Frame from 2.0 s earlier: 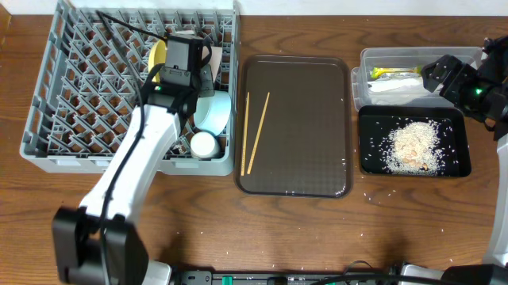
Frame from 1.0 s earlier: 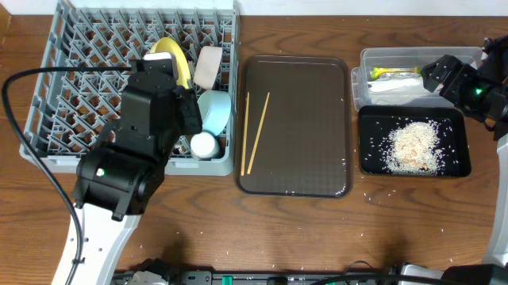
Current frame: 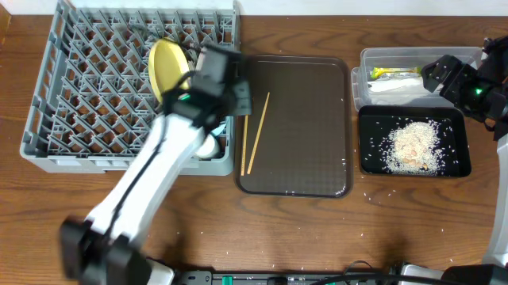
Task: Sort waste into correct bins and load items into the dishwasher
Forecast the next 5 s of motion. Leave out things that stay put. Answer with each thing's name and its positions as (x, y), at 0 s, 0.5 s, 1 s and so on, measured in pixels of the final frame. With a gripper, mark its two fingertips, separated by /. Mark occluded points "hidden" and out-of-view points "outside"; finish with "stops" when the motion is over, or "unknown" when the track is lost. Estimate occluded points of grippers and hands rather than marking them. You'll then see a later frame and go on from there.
wooden chopstick: (259, 133) (259, 133) (259, 133) (259, 133) (260, 133) (273, 138) (269, 134) (232, 119) (193, 103) (180, 97) (184, 99)
robot's left gripper: (233, 91)/(248, 92) (250, 100)/(272, 103) (250, 118)/(269, 123) (256, 126)/(275, 128) (262, 126)/(278, 127) (274, 129)/(276, 129) (271, 127)/(273, 127) (212, 83)/(214, 83) (180, 70)/(182, 70) (168, 74)/(188, 76) (245, 90)/(263, 95)

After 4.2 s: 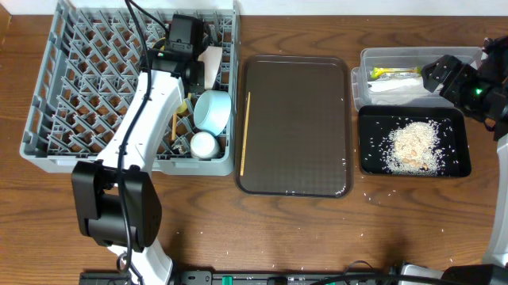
wooden chopstick: (177, 97) (181, 98) (186, 99) stops
wooden chopstick: (245, 134) (245, 134) (245, 134) (245, 134) (245, 134) (245, 134) (246, 134) (262, 138) (271, 142) (265, 122) (202, 100)
robot's left gripper: (174, 75)/(182, 76) (194, 76)/(212, 80) (246, 97)/(264, 101) (246, 117)/(262, 120) (246, 123)/(262, 125) (247, 123)/(263, 124) (248, 124)/(263, 124) (266, 128)/(280, 130) (275, 129)/(276, 129) (267, 103)/(269, 103) (195, 70)/(197, 70)

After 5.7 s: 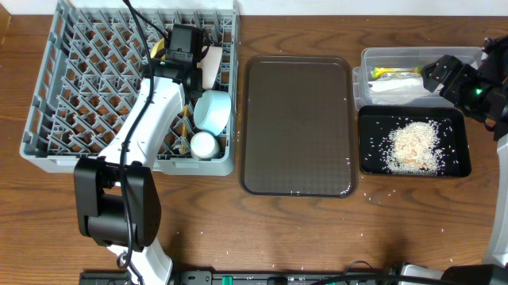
robot's left gripper: (165, 80)/(183, 82) (146, 76)/(176, 76) (123, 98)/(168, 98) (123, 108)/(170, 109) (138, 92)/(182, 93) (98, 134)/(143, 125) (117, 161)/(157, 152) (121, 167)/(160, 159) stops

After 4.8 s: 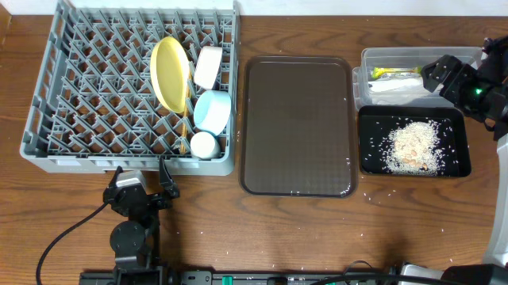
robot's right gripper: (424, 70)/(458, 92) (426, 70)/(460, 92) (422, 71)/(469, 85) (396, 128)/(445, 131) (374, 157)/(418, 156) (371, 162)/(415, 159) stops

